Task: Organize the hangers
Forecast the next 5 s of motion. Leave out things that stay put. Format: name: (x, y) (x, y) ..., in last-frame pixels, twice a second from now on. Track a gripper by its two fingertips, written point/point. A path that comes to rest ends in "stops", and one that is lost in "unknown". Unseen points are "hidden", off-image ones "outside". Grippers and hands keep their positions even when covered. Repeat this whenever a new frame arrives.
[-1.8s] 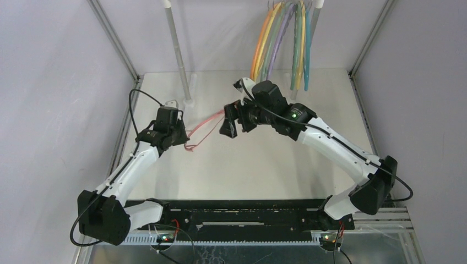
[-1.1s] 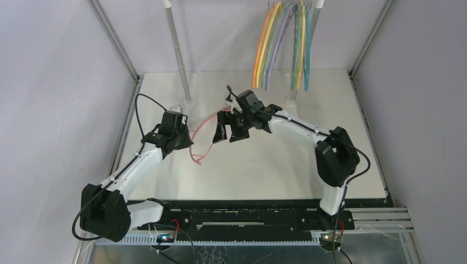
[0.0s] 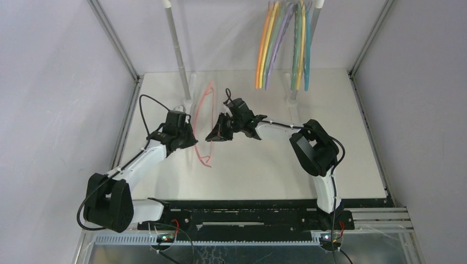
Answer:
pink hanger: (204, 125) (204, 125) (206, 117) (203, 121) (204, 117) (203, 115) (206, 104) (204, 96) (205, 94) (212, 69) (222, 48)
robot's left gripper: (196, 141)/(196, 141) (185, 151)/(200, 142) (192, 154)/(204, 144) (200, 143)/(207, 134) (202, 135)/(202, 135) (193, 127)/(193, 127) (199, 109)/(199, 109) (196, 112)/(196, 112) (190, 103)/(190, 103) (189, 73)/(189, 73) (198, 52)/(198, 52)
robot's right gripper: (207, 139)/(207, 139) (208, 139)/(208, 139) (206, 132)/(206, 132) (202, 136)/(202, 136) (203, 132)/(203, 132) (210, 135)/(211, 135) (210, 136)/(220, 137) (218, 128)/(235, 124) (237, 128)/(255, 121) (250, 119)/(269, 113) (259, 114)/(277, 109)

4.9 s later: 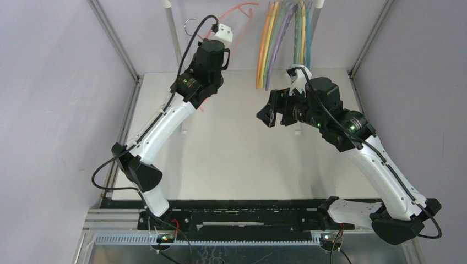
pink hanger: (222, 50) (225, 38) (227, 29) (231, 29) (238, 38) (237, 43) (233, 37) (235, 31) (233, 24) (236, 25) (223, 30)
robot's left gripper: (197, 54)/(197, 54) (199, 39)/(199, 39) (204, 33)/(204, 33) (211, 27)/(211, 27) (220, 34)/(222, 35) (217, 39)/(218, 39) (213, 39)/(214, 39) (217, 26)/(217, 26) (218, 16)/(218, 17) (222, 21)/(226, 24) (208, 22)/(230, 35)

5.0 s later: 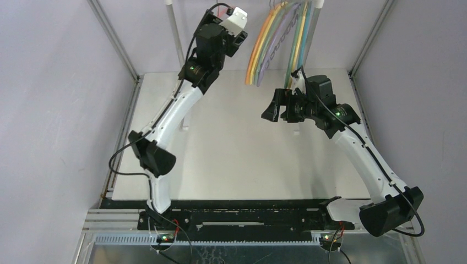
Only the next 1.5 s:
robot's left gripper: (207, 22)/(230, 35) (186, 39)/(213, 50) (162, 85)/(188, 90) (170, 116)/(193, 118)
robot's right gripper: (263, 115)/(281, 115) (267, 119)/(285, 118) (273, 123)/(292, 121) (279, 134)/(299, 131)

